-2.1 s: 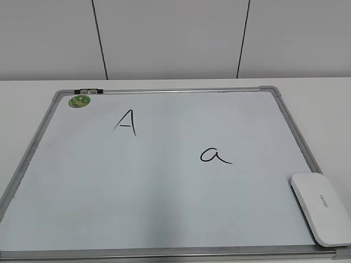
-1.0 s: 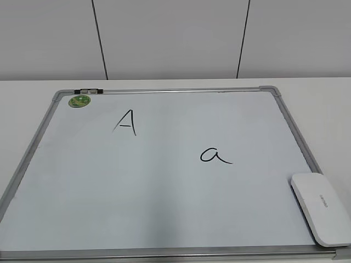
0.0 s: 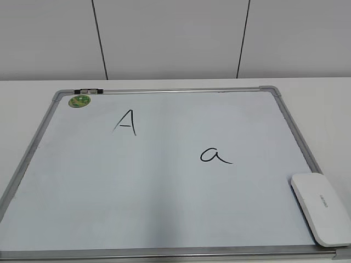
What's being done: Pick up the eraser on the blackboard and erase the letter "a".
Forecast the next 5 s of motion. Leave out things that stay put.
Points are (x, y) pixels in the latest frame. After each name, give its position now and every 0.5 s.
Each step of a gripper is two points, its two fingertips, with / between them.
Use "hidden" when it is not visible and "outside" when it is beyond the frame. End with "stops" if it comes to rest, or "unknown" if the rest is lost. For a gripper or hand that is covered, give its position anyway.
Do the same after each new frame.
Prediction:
robot's left gripper: outside outside outside outside outside/(29, 126) (10, 138)/(36, 135) (27, 135)/(44, 132) (31, 142)/(42, 140) (31, 143)/(40, 141) (35, 147)/(43, 145) (38, 149)/(42, 148)

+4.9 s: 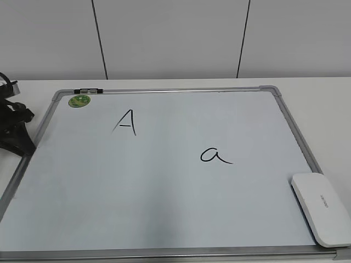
robot's right gripper: outside outside outside outside outside (327, 212)/outside (313, 203)/(349, 197) (306, 208)/(341, 203) (303, 213)/(336, 208) stops

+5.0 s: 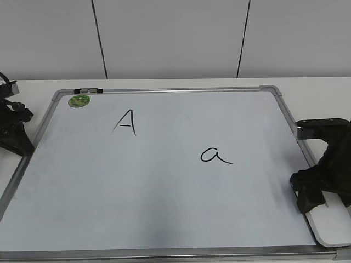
white board eraser: (322, 209) (318, 185) (281, 138) (249, 145) (241, 150) (216, 162) (208, 161) (215, 149) (223, 137) (214, 141) (202, 149)
robot's right gripper: (305, 213)/(335, 209) (308, 191)/(339, 186) (258, 135)/(285, 127) (229, 147)/(251, 139) (223, 154)/(244, 146) (200, 165)/(221, 154) (158, 176)/(179, 162) (165, 156)/(184, 141) (206, 136)/(225, 126) (203, 146)/(223, 138) (181, 156)/(200, 146)

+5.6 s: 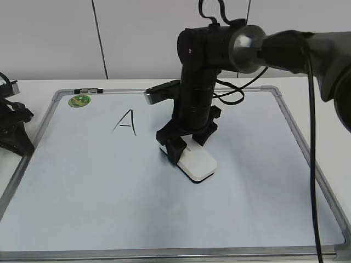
white board eraser: (188, 158) (215, 138) (254, 101) (304, 128) (300, 142) (292, 142) stops
robot's left gripper: (36, 148)/(38, 148) (36, 149)/(38, 148) (36, 149)/(38, 148) (36, 149)/(37, 148) (36, 149)/(37, 148) (36, 149)/(37, 148) (35, 149)/(38, 148) (26, 150)/(39, 147) (9, 102)/(31, 98) outside/(14, 34) outside
robot's right gripper: (175, 160)/(194, 149) (204, 145)/(223, 136) (234, 92)/(258, 85) (290, 134)/(317, 131) (282, 135)/(309, 133) (276, 139)/(301, 137) (272, 133)/(301, 131) (277, 113)/(306, 110) (278, 105)/(307, 102) (293, 65)/(327, 62) outside

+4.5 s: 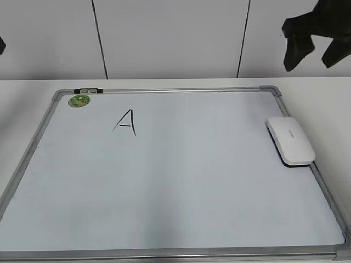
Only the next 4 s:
robot's left gripper: outside/(15, 37) outside outside stops
robot's right gripper: (291, 66)/(324, 63) outside outside stops

